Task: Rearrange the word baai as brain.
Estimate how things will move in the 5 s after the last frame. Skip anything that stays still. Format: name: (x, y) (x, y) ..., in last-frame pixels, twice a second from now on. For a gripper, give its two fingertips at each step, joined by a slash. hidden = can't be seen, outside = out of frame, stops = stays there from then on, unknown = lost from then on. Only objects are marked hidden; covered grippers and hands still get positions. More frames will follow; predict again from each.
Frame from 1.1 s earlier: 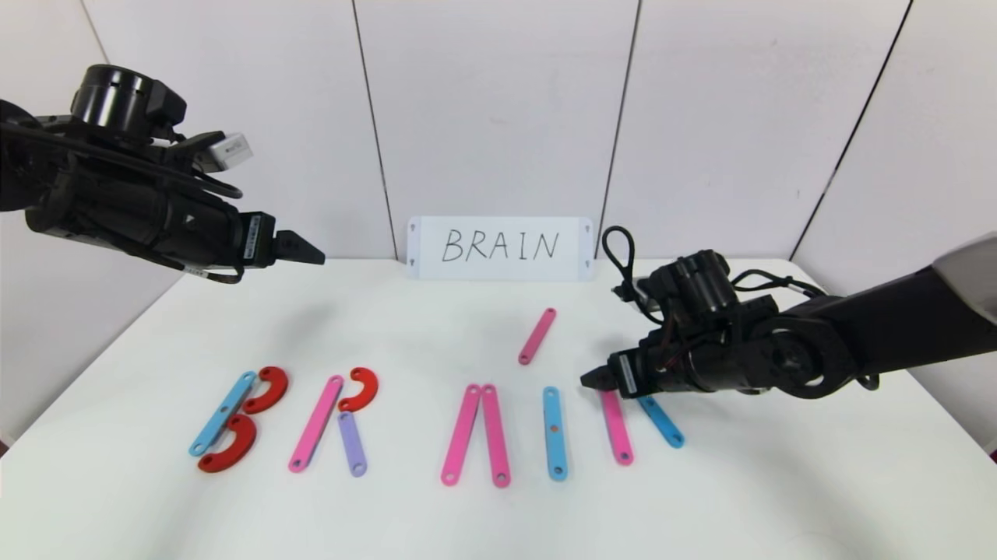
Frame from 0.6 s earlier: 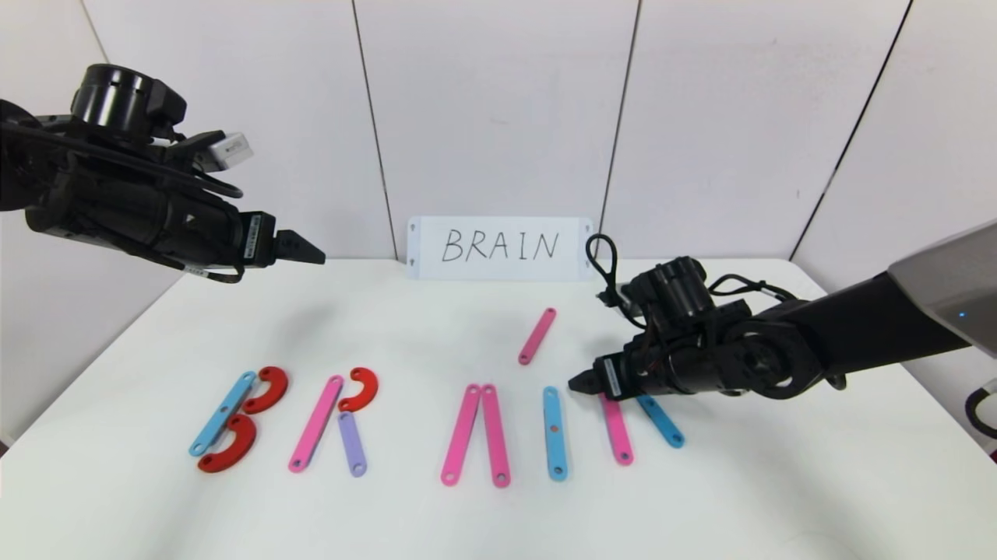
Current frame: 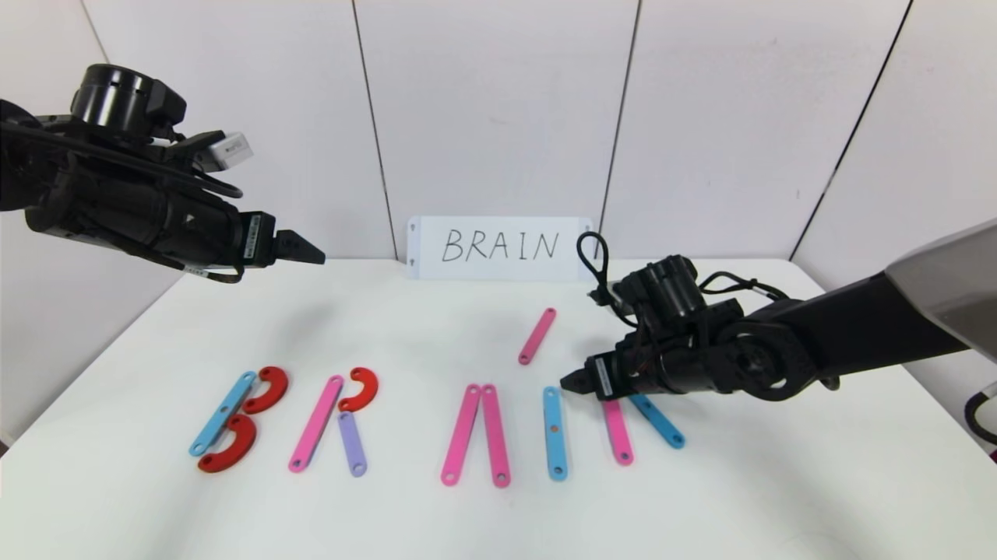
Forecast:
dark pink plastic strip: (537, 336) (537, 336) (537, 336) (537, 336) (537, 336) (540, 336) (550, 325) (615, 337) (673, 353) (683, 382) (678, 395)
robot's right gripper: (572, 379)/(629, 365) (557, 352)/(616, 338) (528, 325)/(587, 316) (516, 327)/(572, 320) (528, 329)/(559, 325) (541, 329)/(549, 328) (550, 318)/(557, 317) (604, 321)/(613, 321) (671, 346)/(680, 346) (679, 374)/(688, 374) (675, 385)/(684, 385)

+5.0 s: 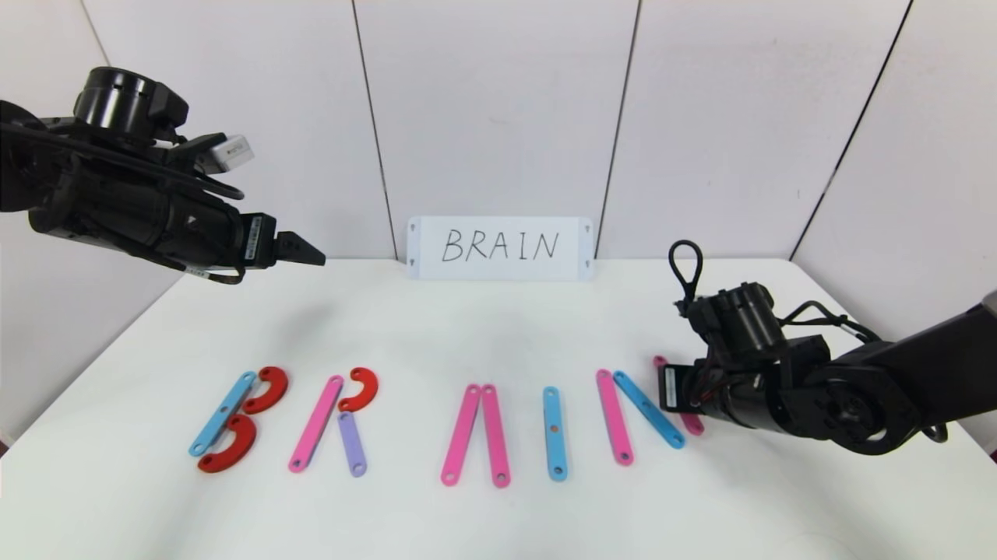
robot's left gripper: (251, 262)/(317, 260) (251, 262)/(317, 260) (251, 262)/(317, 260) (251, 262)/(317, 260) (250, 271)/(316, 270) (200, 298)/(274, 307) (73, 365)/(163, 392) outside/(21, 531) outside outside outside
robot's right gripper: (675, 385)/(684, 385) (671, 386)/(689, 387) (649, 381)/(712, 385) (646, 339)/(714, 341) (648, 300)/(711, 297) (717, 307)/(790, 302) (854, 368)/(937, 355) outside outside outside outside

